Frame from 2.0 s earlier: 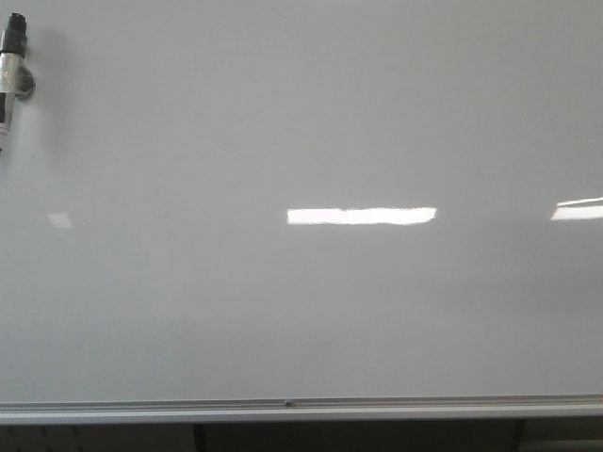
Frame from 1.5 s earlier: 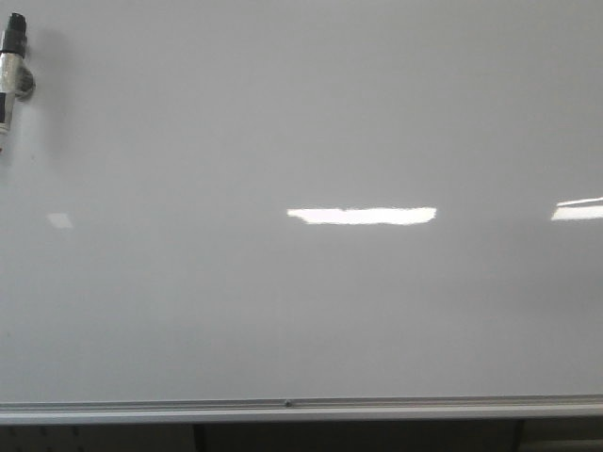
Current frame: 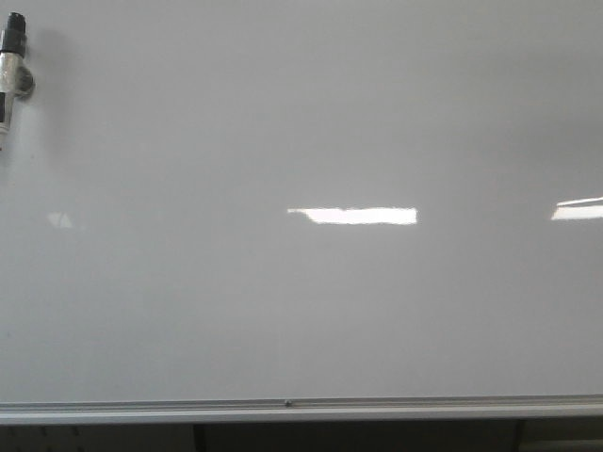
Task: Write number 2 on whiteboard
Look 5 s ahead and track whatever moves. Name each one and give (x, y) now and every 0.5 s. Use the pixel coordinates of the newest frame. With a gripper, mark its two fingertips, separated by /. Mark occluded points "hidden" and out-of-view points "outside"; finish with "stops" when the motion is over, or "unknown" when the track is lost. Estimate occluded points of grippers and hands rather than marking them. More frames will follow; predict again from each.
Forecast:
black and white marker with taped magnet: (9, 80) (9, 80) (9, 80) (9, 80) (9, 80) (10, 80) (11, 84) (58, 73) (132, 49) (207, 25) (246, 17)
left gripper: outside outside outside outside (41, 79)/(51, 121) (48, 88)/(46, 123) (49, 95)/(27, 129) (76, 101)/(54, 122) (123, 103)/(104, 97) (170, 105)/(155, 72) (188, 101)/(175, 61)

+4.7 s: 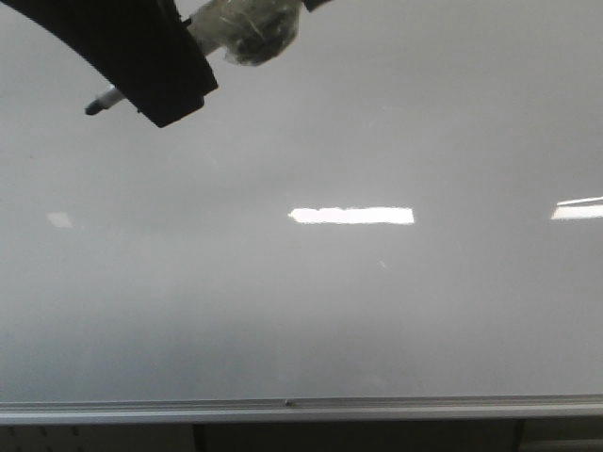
black and white marker with taped magnet: (236, 16) (252, 18) (269, 20) (338, 18) (493, 12) (589, 8) hidden (536, 14) (538, 51) (540, 87) (511, 112)
left gripper: (188, 105)/(174, 62) (188, 98)/(176, 60) (187, 90)/(178, 58) (187, 85)/(179, 56) outside outside outside outside outside outside outside
right gripper: (313, 6)/(307, 0) (328, 11)/(318, 4) (344, 17)/(328, 7) (353, 21)/(334, 9) outside outside outside (555, 17)/(564, 29) (550, 60)/(549, 46) (545, 103)/(533, 64) (520, 132)/(512, 94)

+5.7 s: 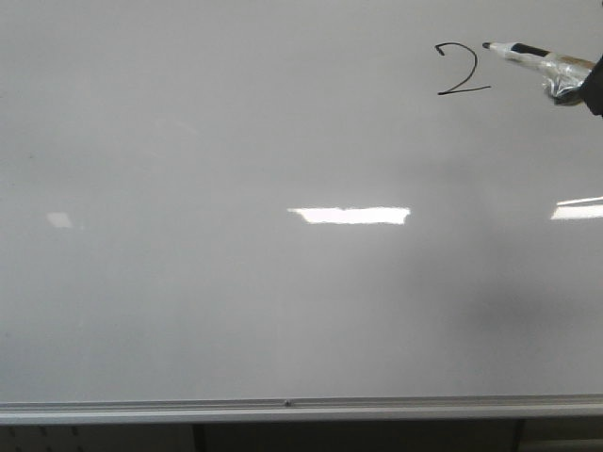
black and white marker with taped magnet: (563, 69) (517, 131) (492, 136) (490, 136) (489, 135) (454, 116) hidden hidden hidden hidden hidden
left gripper: outside outside (307, 71)/(274, 53) (415, 159)/(386, 139) (448, 184)/(425, 165) (398, 151)/(380, 134) outside outside outside outside outside
right gripper: (584, 96)/(594, 75) (595, 153)/(587, 105) (585, 160)/(570, 105) (583, 159)/(567, 105) (580, 155)/(561, 103) outside outside outside outside outside outside

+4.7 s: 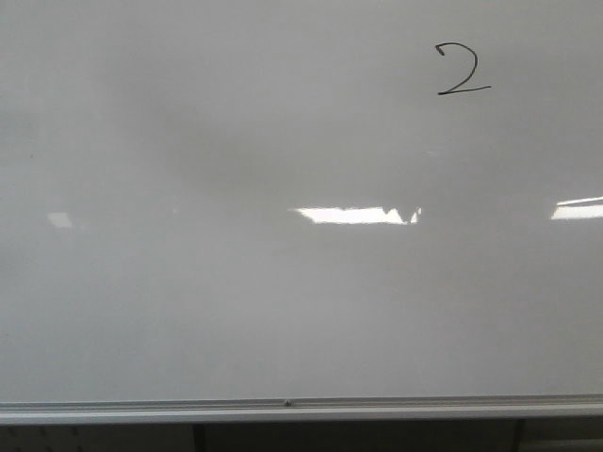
left gripper: outside (5, 73)/(0, 99) (3, 78)/(0, 105) (1, 83)/(0, 111) outside outside outside outside outside outside outside

